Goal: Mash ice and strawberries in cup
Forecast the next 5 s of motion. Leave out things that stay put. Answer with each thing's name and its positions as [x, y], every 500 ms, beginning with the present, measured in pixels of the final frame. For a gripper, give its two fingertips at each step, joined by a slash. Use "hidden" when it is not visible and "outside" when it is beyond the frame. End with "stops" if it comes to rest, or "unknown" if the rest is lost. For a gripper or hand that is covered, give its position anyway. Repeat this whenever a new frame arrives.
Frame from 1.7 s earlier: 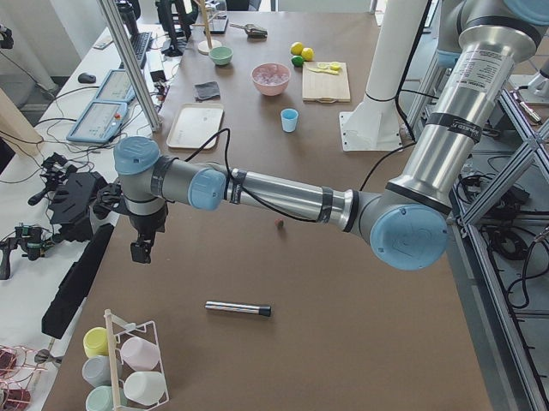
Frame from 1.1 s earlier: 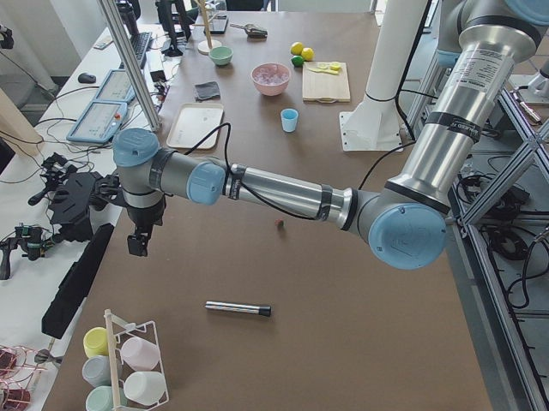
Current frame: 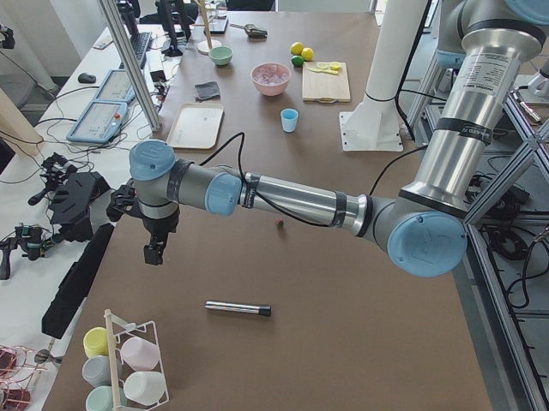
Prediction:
robot's left gripper: [159, 262]/[172, 234] [158, 261]/[171, 232] [156, 257]/[169, 229] [154, 250]/[168, 222] [150, 245]/[165, 218] [145, 242]/[160, 214] [141, 239]/[157, 212] [141, 239]/[157, 212] [141, 240]/[157, 213] [141, 242]/[156, 215] [142, 245]/[157, 218]
robot's right gripper: outside outside outside [256, 5]/outside [252, 26]/[254, 19] [259, 53]/[262, 45] [267, 69]/[270, 61] [270, 74]/[272, 66] [270, 78]/[272, 70] stops

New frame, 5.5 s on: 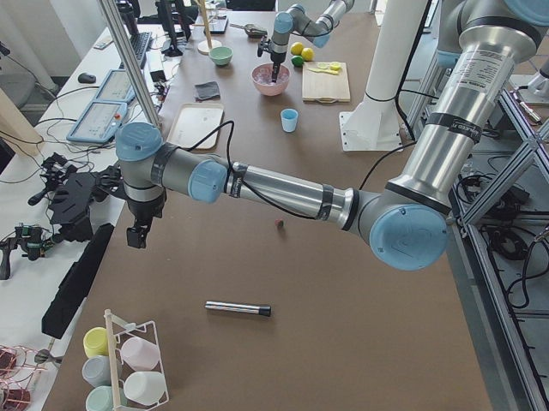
first clear ice cube: [273, 81] [271, 77] [269, 73] [266, 68] [262, 63] [260, 62] [257, 60] [262, 67] [270, 77] [275, 88] [278, 101]
robot's left gripper: [142, 246]/[158, 219] [142, 247]/[158, 219] [142, 247]/[158, 219] [142, 245]/[157, 217] [142, 244]/[157, 217] [141, 242]/[156, 215] [141, 241]/[157, 214] [142, 241]/[157, 213] [143, 240]/[158, 213] [148, 236]/[163, 208] [149, 235]/[164, 207]
robot's right gripper: [272, 82]/[274, 76] [272, 80]/[273, 77] [268, 74]/[269, 71] [264, 68]/[265, 65] [261, 63]/[262, 60] [258, 61]/[259, 59] [255, 60]/[256, 58] [257, 63]/[258, 61] [267, 77]/[267, 75] [277, 92]/[276, 90] [275, 101]/[273, 98]

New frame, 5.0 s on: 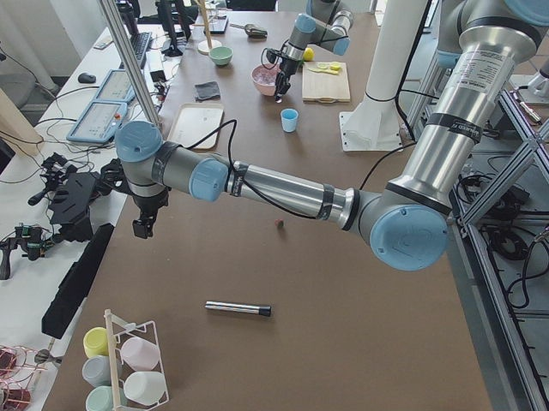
first clear ice cube: [278, 101] [281, 105] [284, 108] [286, 110] hidden hidden hidden hidden hidden hidden hidden
robot's left gripper: [149, 235]/[164, 207] [149, 235]/[164, 207] [149, 236]/[163, 207] [149, 236]/[163, 208] [149, 236]/[163, 208] [149, 236]/[163, 207] [149, 232]/[163, 203] [148, 229]/[162, 200] [147, 228]/[161, 199] [145, 223]/[159, 195] [141, 218]/[157, 190]
robot's right gripper: [275, 100]/[273, 98] [275, 105]/[274, 103] [280, 109]/[279, 106] [284, 111]/[283, 109] [285, 112]/[283, 108] [282, 105]/[276, 96] [271, 94]/[267, 85] [263, 80]/[260, 71] [260, 75]/[259, 66] [262, 73]/[261, 63] [269, 74]/[268, 65]

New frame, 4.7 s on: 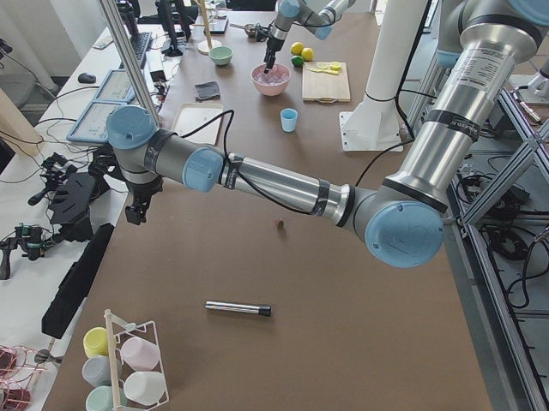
second clear ice cube: [280, 80] [280, 80] [280, 80] [280, 80] [280, 80] [280, 80] [280, 80] [271, 76] [263, 72] [257, 71] [260, 77]
robot's left gripper: [143, 221]/[158, 192] [140, 216]/[157, 189] [139, 213]/[156, 186] [138, 212]/[155, 186] [138, 212]/[155, 186] [137, 211]/[154, 185] [137, 211]/[154, 185] [138, 212]/[156, 186] [142, 212]/[159, 186] stops
robot's right gripper: [264, 73]/[263, 62] [272, 77]/[271, 68] [277, 81]/[276, 72] [278, 82]/[277, 74] [278, 82]/[277, 75] [279, 82]/[278, 77] [278, 80]/[278, 77] [271, 75]/[271, 72] [262, 72]/[262, 69] [254, 69]/[254, 67] [261, 80]/[260, 77]

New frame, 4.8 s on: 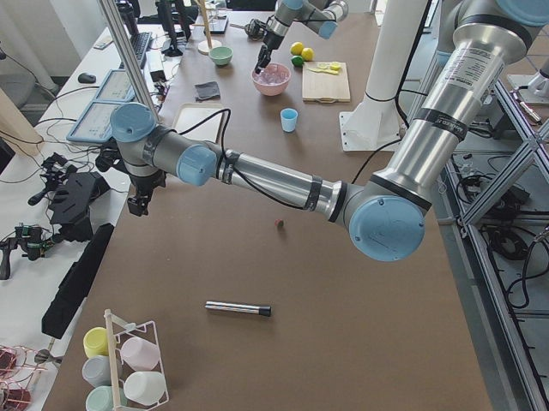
second clear ice cube: [256, 73] [268, 86] [277, 98] [281, 104] [285, 110] hidden hidden hidden hidden hidden hidden
robot's left gripper: [145, 213]/[162, 188] [145, 213]/[162, 187] [145, 213]/[162, 188] [145, 214]/[162, 189] [145, 214]/[162, 189] [147, 218]/[163, 192] [147, 217]/[163, 191] [145, 210]/[162, 185] [143, 204]/[161, 179] stops
robot's right gripper: [256, 74]/[256, 72] [269, 90]/[268, 87] [273, 102]/[272, 99] [277, 108]/[276, 105] [282, 111]/[280, 108] [285, 113]/[280, 106] [283, 107]/[276, 97] [269, 90]/[264, 81] [265, 76]/[262, 67] [263, 72]/[261, 62] [265, 73]/[264, 61]

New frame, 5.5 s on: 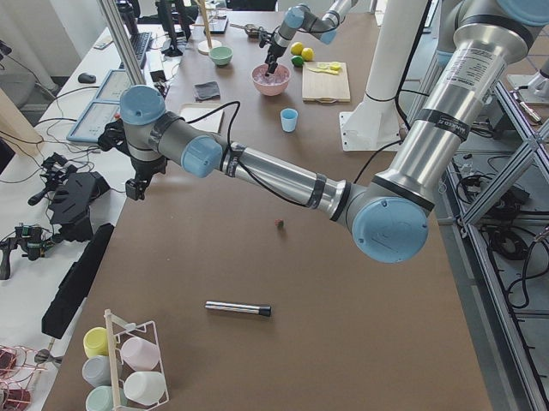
robot's right gripper: [265, 77]/[265, 65] [267, 81]/[267, 69] [268, 82]/[268, 72] [266, 78]/[266, 78] [264, 75]/[264, 75] [262, 76]/[263, 70] [261, 80]/[264, 69] [262, 84]/[265, 72] [263, 82]/[264, 78] stops

